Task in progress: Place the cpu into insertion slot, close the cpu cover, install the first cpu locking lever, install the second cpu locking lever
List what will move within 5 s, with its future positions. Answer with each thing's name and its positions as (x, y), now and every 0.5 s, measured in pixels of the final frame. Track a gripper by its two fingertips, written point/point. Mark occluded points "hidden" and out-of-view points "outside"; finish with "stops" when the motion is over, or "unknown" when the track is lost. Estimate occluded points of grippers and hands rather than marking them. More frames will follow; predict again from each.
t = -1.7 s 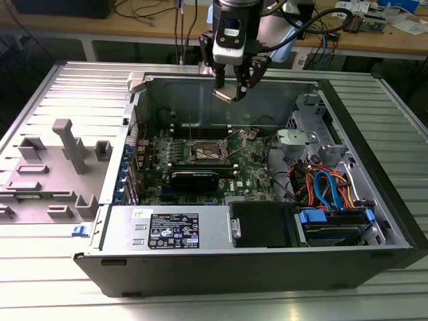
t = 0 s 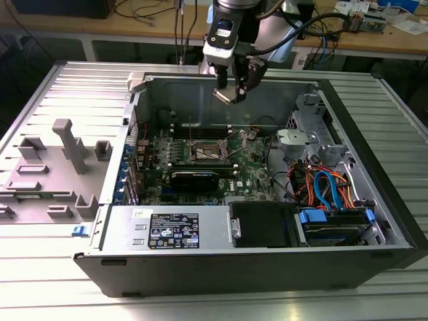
gripper: (238, 100)/(223, 89) (236, 102)/(222, 90) (235, 103)/(222, 90) (235, 103)/(222, 90) (235, 103)/(222, 90) (235, 103)/(222, 91) (234, 105)/(223, 92) stops

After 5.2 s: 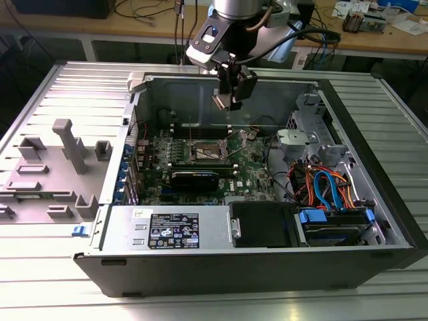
silver cpu chip: (226, 100) (226, 101) (225, 102) (225, 103) (225, 103) (225, 104) (225, 105) (225, 105) (225, 106) stops
gripper: (233, 108)/(224, 95) (233, 108)/(225, 95) (233, 110)/(225, 96) (231, 112)/(225, 99) (231, 112)/(225, 99) (231, 112)/(225, 99) (231, 113)/(225, 99) (230, 114)/(225, 100) stops

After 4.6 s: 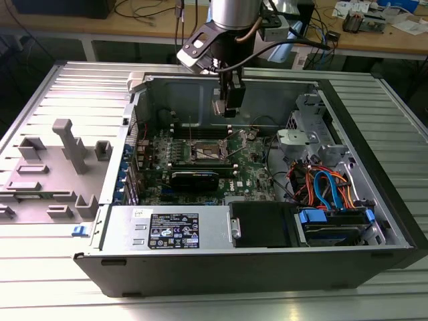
silver cpu chip: (225, 107) (223, 109) (221, 112) (219, 115) (218, 117) (218, 118) (217, 120) (216, 122) (216, 125) (215, 127) (214, 130)
gripper: (229, 115)/(225, 101) (228, 115)/(225, 101) (227, 118)/(225, 104) (221, 123)/(219, 109) (219, 126)/(217, 112) (218, 129)/(216, 115) (218, 131)/(216, 117) (218, 132)/(216, 117) (218, 132)/(216, 117) (217, 132)/(216, 118) (217, 136)/(215, 122)

